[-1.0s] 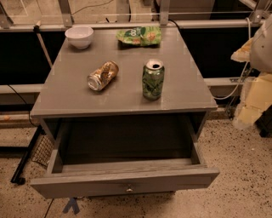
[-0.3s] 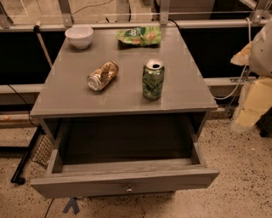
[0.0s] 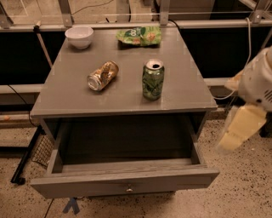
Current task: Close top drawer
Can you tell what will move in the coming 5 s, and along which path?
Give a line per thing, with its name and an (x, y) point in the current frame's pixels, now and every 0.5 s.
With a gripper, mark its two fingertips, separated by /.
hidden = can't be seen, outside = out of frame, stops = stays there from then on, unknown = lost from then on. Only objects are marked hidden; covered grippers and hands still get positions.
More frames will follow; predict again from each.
robot gripper with yellow fingers: (226, 86)/(221, 151) (220, 106)/(211, 169) (218, 111)/(207, 175) (213, 128)/(193, 187) (206, 144)/(188, 189) (198, 160)/(186, 187) (189, 175)/(185, 185) (188, 179)/(184, 188) (186, 183)/(182, 190) (187, 184)/(183, 191) (187, 184)/(184, 191)

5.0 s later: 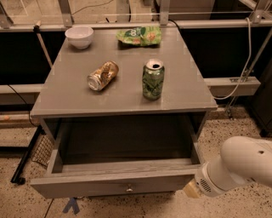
gray wooden top drawer: (126, 155) (126, 154) (126, 150) (125, 146) (125, 144) (125, 142) (125, 138) (125, 135) (125, 132) stops
robot gripper with yellow fingers: (187, 184)/(184, 191) (186, 181)/(184, 187) (186, 175)/(184, 180) (185, 167)/(183, 171) (185, 164)/(183, 168) (185, 159)/(183, 162) (183, 151)/(181, 154) (182, 145)/(180, 148) (181, 142)/(178, 145) (181, 141)/(179, 144) (184, 145)/(183, 148)

